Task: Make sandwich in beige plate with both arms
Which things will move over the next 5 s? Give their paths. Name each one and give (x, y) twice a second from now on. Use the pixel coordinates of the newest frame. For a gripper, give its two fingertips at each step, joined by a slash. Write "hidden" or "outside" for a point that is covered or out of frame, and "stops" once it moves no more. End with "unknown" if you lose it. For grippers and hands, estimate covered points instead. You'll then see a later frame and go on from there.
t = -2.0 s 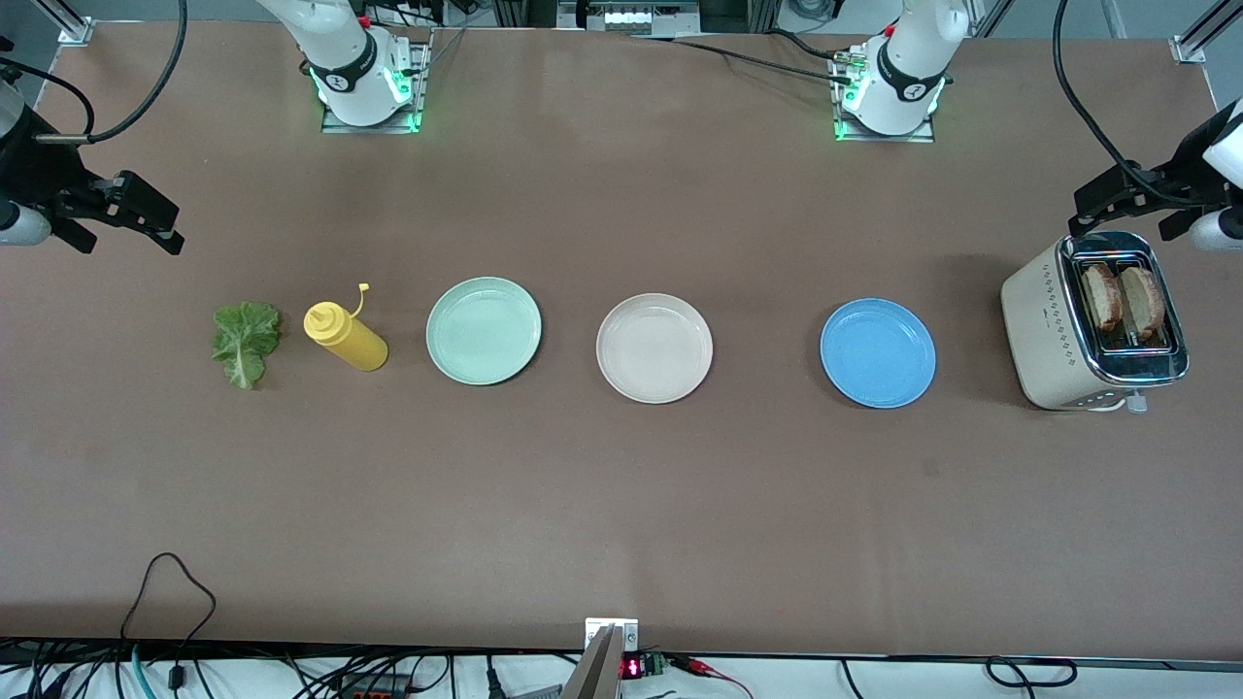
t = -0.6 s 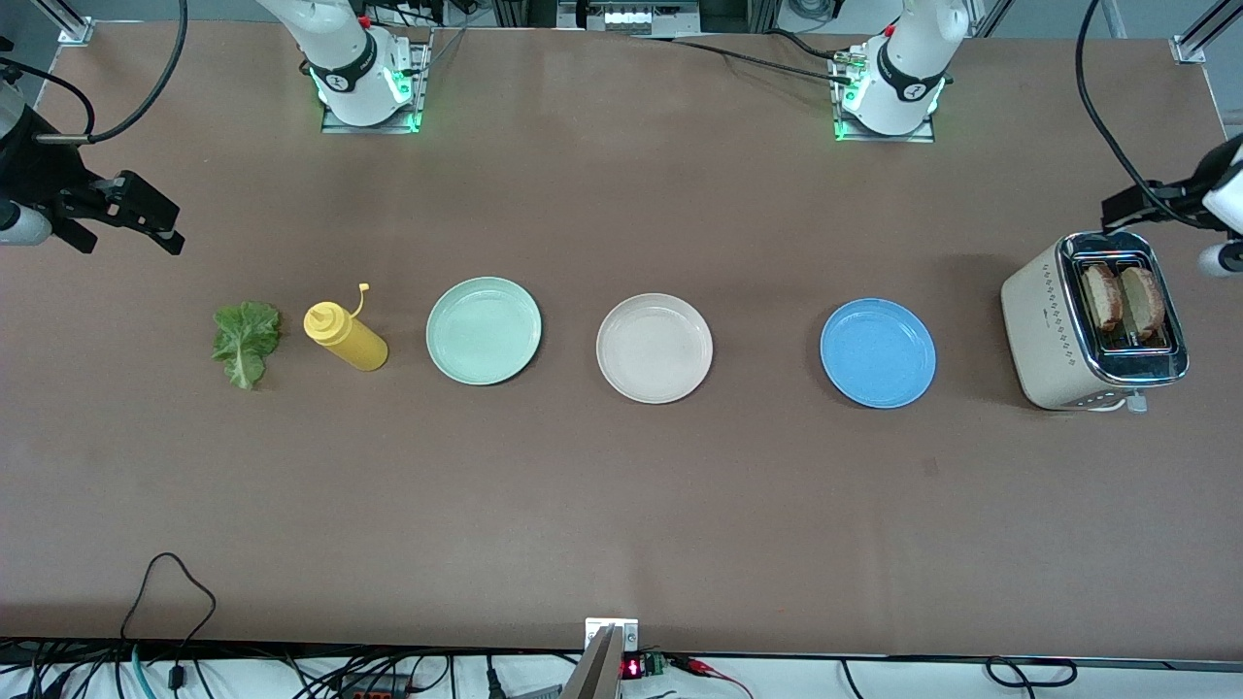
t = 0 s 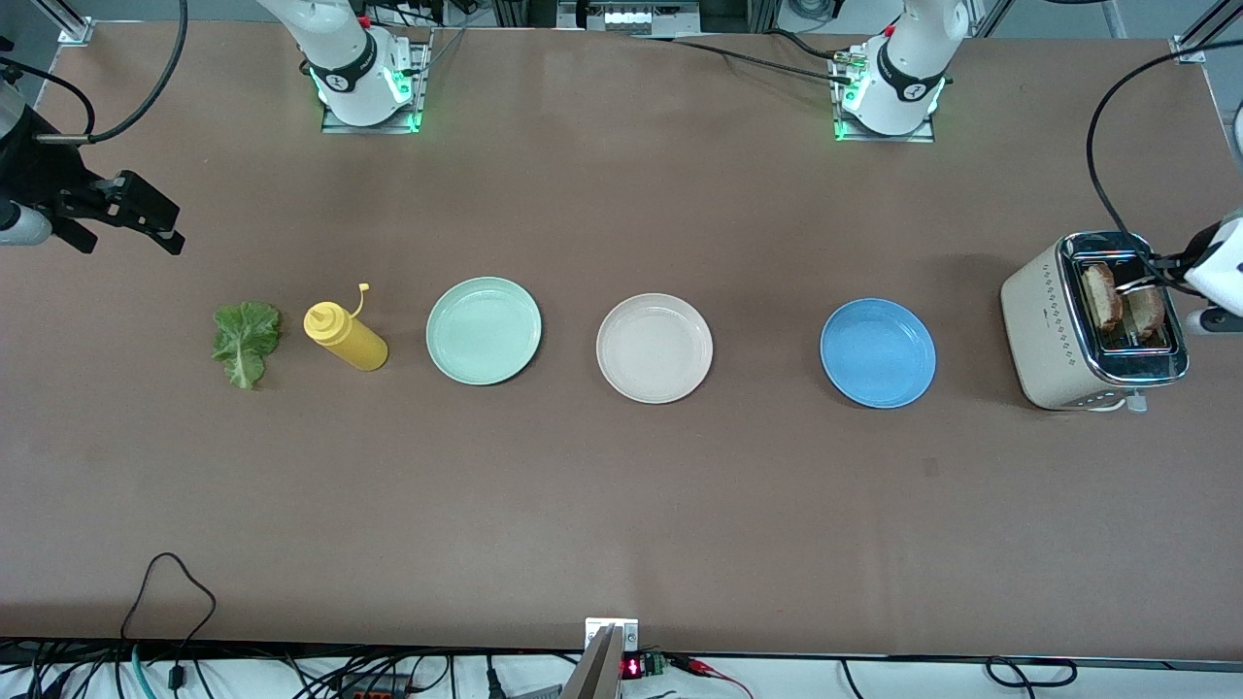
slice of bread: (1099, 299) (1100, 299) (1102, 299) (1109, 284) (1121, 255) (1065, 246) (874, 264) (731, 305) (685, 326) (663, 332) (651, 332)
robot's left gripper: (1120, 288)/(1196, 285) (1079, 306)/(1138, 306) (1097, 301)/(1112, 301) (1119, 292)/(1125, 292) (1170, 228)/(1178, 227) (1083, 225)/(1091, 226) (881, 261)/(886, 263) (749, 305)/(752, 306) (698, 323)/(701, 324) (683, 333)/(685, 334) (662, 328)/(664, 330)

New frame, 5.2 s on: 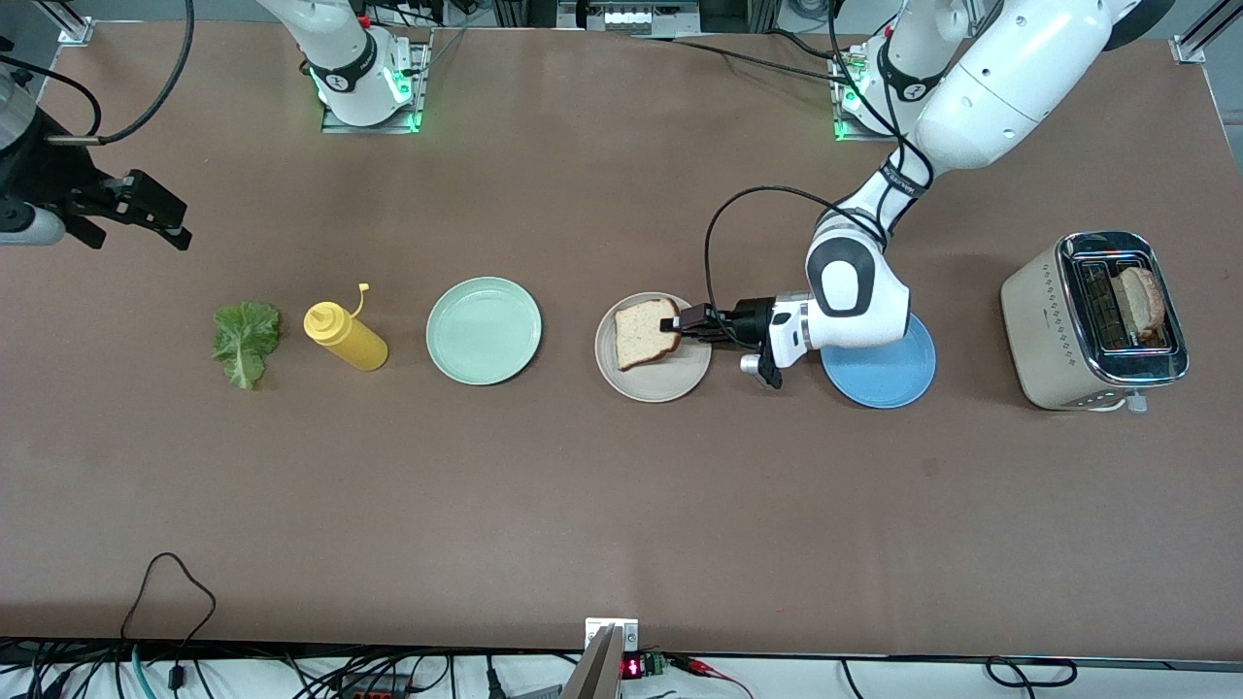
yellow mustard bottle: (348, 336) (348, 336) (348, 336) (348, 336) (348, 336) (348, 336) (348, 336) (348, 338) (342, 355) (378, 365) (429, 366)
robot's left gripper: (661, 327)/(668, 333) (682, 338)/(701, 356) (752, 336)/(778, 361) (815, 346)/(861, 364) (880, 325)/(935, 336) (940, 314)/(1005, 325) (940, 266)/(1015, 283) (1017, 263)/(1092, 267) (1016, 245)/(1090, 250) stops
robot's right gripper: (105, 242)/(184, 244) (150, 251)/(214, 227) (188, 290)/(229, 245) (245, 319)/(270, 266) (294, 345)/(308, 292) (319, 362)/(331, 312) (349, 364)/(360, 313) (364, 355)/(370, 323) (366, 375)/(371, 351) (379, 389)/(386, 365) (436, 391)/(444, 367)

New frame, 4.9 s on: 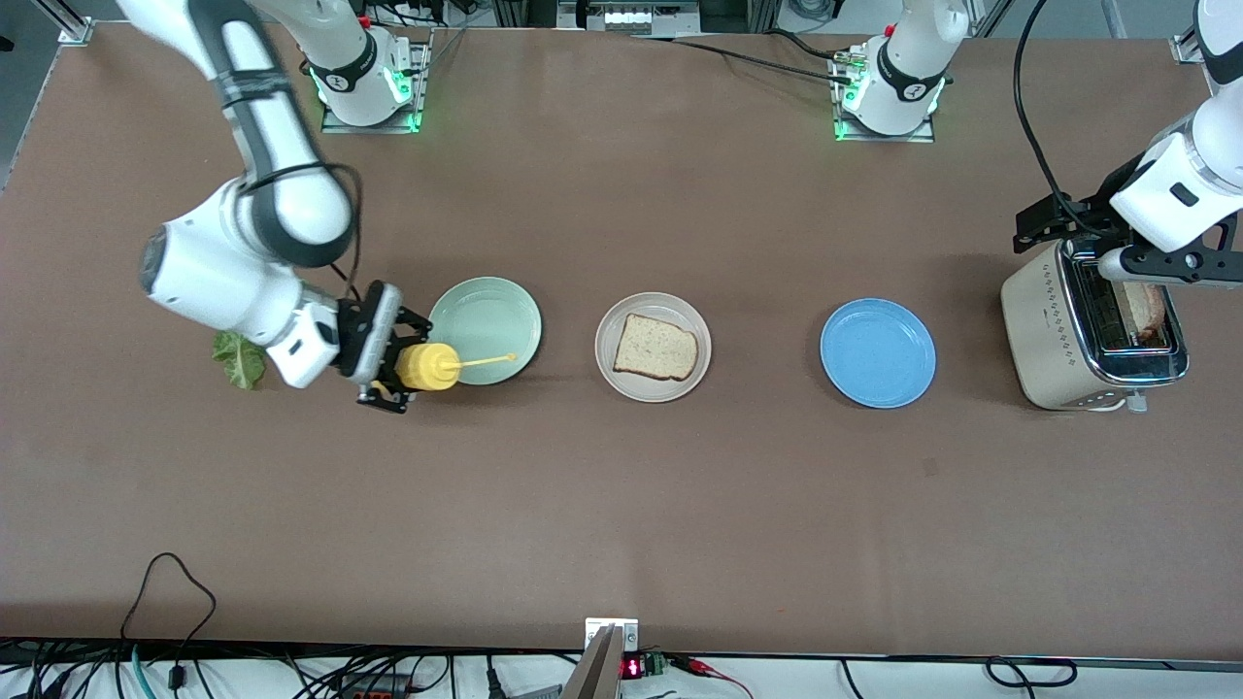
yellow mustard bottle: (425, 367) (461, 357) (507, 334) (544, 312) (536, 316) (527, 321) (507, 327) (433, 339) (373, 340) (328, 326) (325, 323)
robot's right gripper: (431, 391)/(438, 368) (470, 384)/(479, 361) (513, 360)/(520, 340) (548, 340)/(551, 322) (552, 342)/(553, 325) (548, 345)/(550, 329) (512, 352)/(520, 332) (436, 362)/(445, 335) (376, 367)/(382, 339) (350, 351)/(354, 325) (353, 340)/(357, 316)

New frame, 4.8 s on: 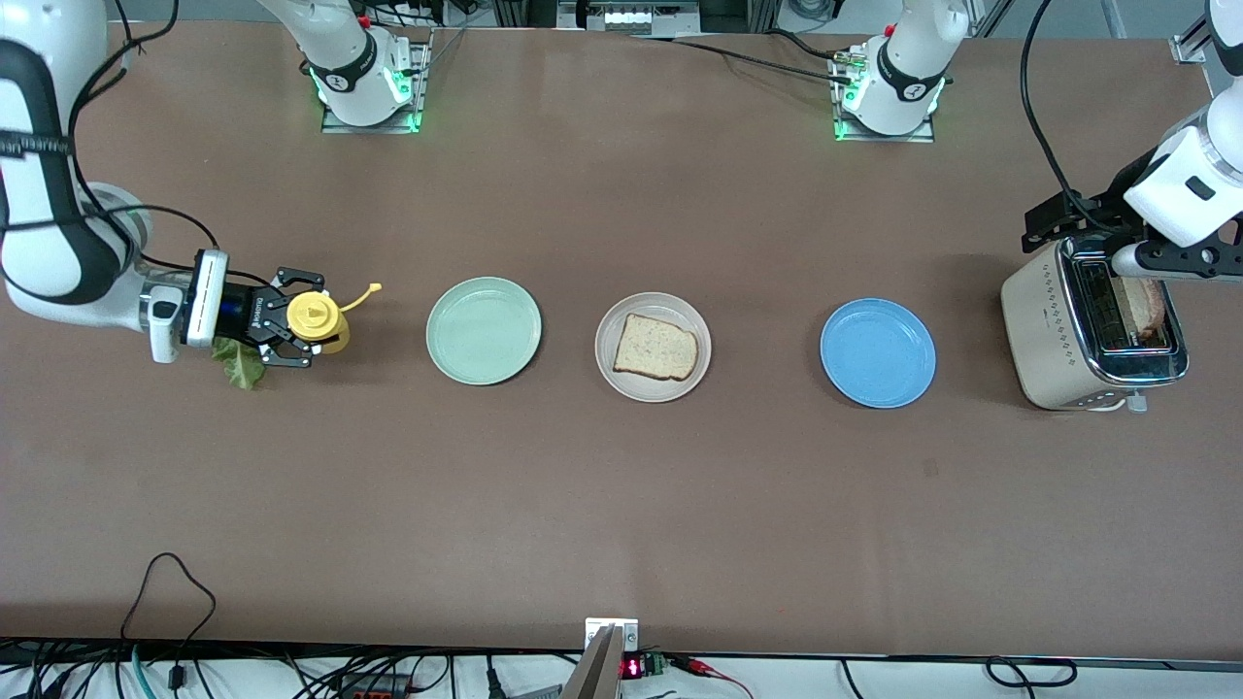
robot's left gripper: (1027, 245)/(1101, 250) (1027, 245)/(1101, 250) (1039, 239)/(1114, 242) (1068, 223)/(1146, 225) (1064, 225)/(1142, 227) (1067, 226)/(1148, 230) (1051, 226)/(1132, 231) stops
robot's right gripper: (347, 339)/(351, 315) (362, 339)/(366, 317) (365, 336)/(368, 315) (346, 352)/(355, 301) (317, 348)/(326, 297) (283, 335)/(289, 283) (208, 333)/(218, 277) (145, 343)/(180, 297) (148, 350)/(199, 327) (190, 368)/(239, 352) (221, 374)/(253, 365)

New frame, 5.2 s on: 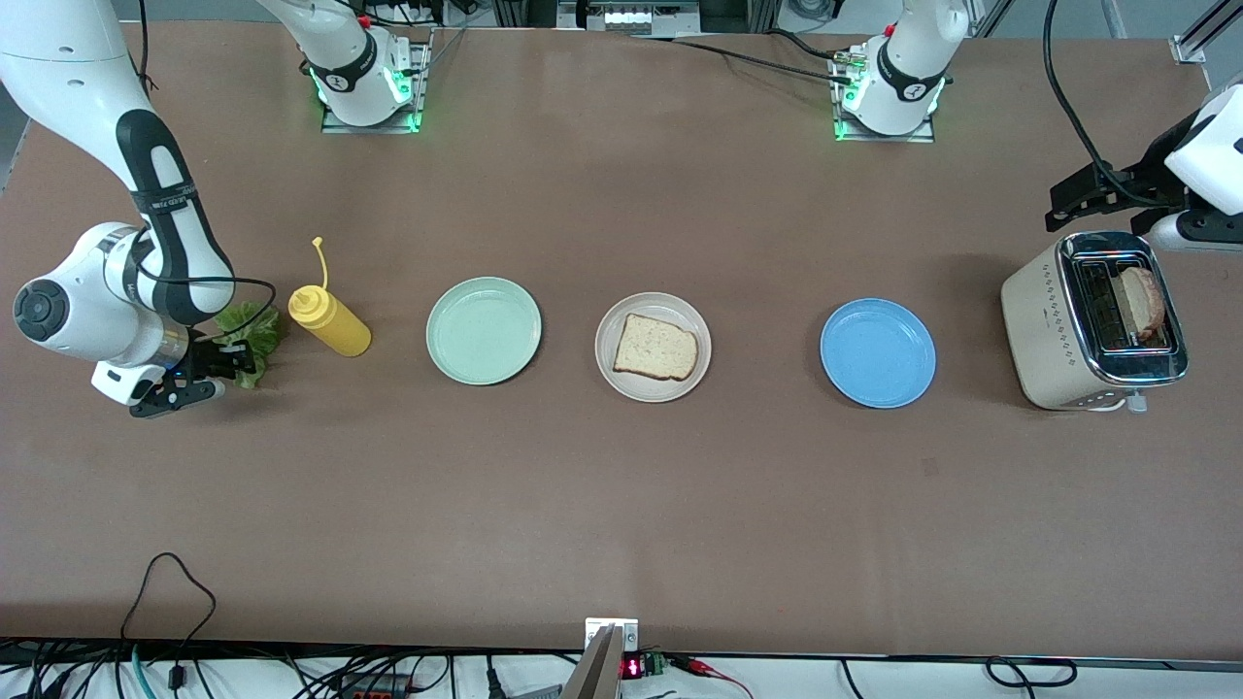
green lettuce leaf: (245, 342) (249, 349) (213, 338) (313, 340) (418, 343) (523, 345) (610, 360) (646, 358) (662, 358) stops
robot's left gripper: (1050, 224)/(1129, 229) (1050, 224)/(1129, 229) (1046, 218)/(1124, 223) (1041, 212)/(1119, 218) (1042, 212)/(1120, 217) (1043, 212)/(1121, 217) (1043, 212)/(1121, 217) (1043, 212)/(1121, 217) (1043, 211)/(1121, 216) (1043, 208)/(1120, 213) (1084, 235)/(1155, 230)
robot's right gripper: (228, 373)/(248, 368) (237, 376)/(239, 375) (205, 368)/(207, 367) (221, 356)/(223, 354) (365, 340)/(366, 338) (544, 342)/(545, 340) (636, 365)/(637, 363) (665, 351)/(666, 350) (657, 360)/(670, 338) (597, 353)/(634, 307) (499, 387)/(554, 346)

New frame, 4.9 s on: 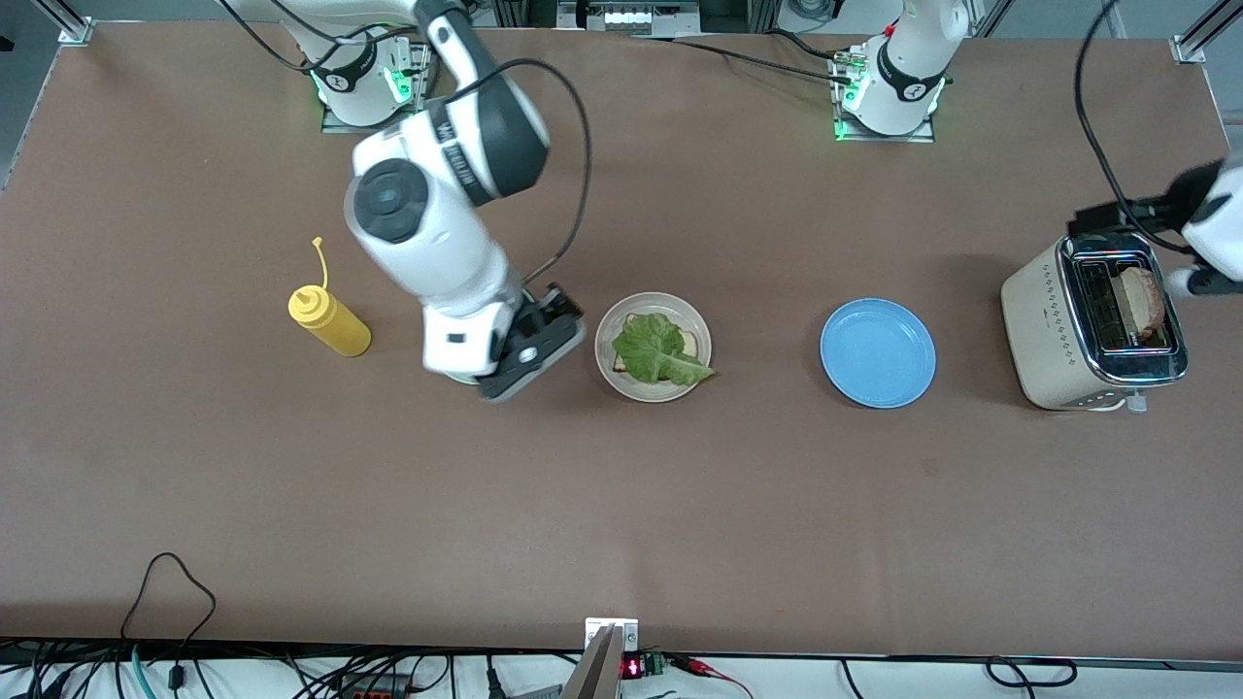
slice of bread: (1138, 301) (1138, 301) (1138, 301) (1141, 304) (1101, 296) (1022, 278) (943, 260) (795, 317) (695, 348) (665, 338) (660, 340)
robot's left gripper: (1071, 229)/(1142, 226) (1130, 285)/(1207, 286) (1133, 299)/(1194, 303) (1129, 297)/(1149, 298) (1166, 276)/(1177, 276) (1173, 197)/(1186, 198) (973, 243)/(981, 245) (820, 309)/(824, 310) (718, 339)/(720, 340) (689, 333)/(690, 334) (684, 335)/(685, 336)
robot's right gripper: (514, 381)/(567, 340) (364, 396)/(426, 366) (215, 362)/(287, 341) (142, 324)/(217, 314) (134, 287)/(212, 282) (132, 249)/(211, 243) (130, 240)/(210, 234) (112, 233)/(193, 229) (96, 247)/(179, 243) (111, 242)/(192, 241) (97, 242)/(178, 242)

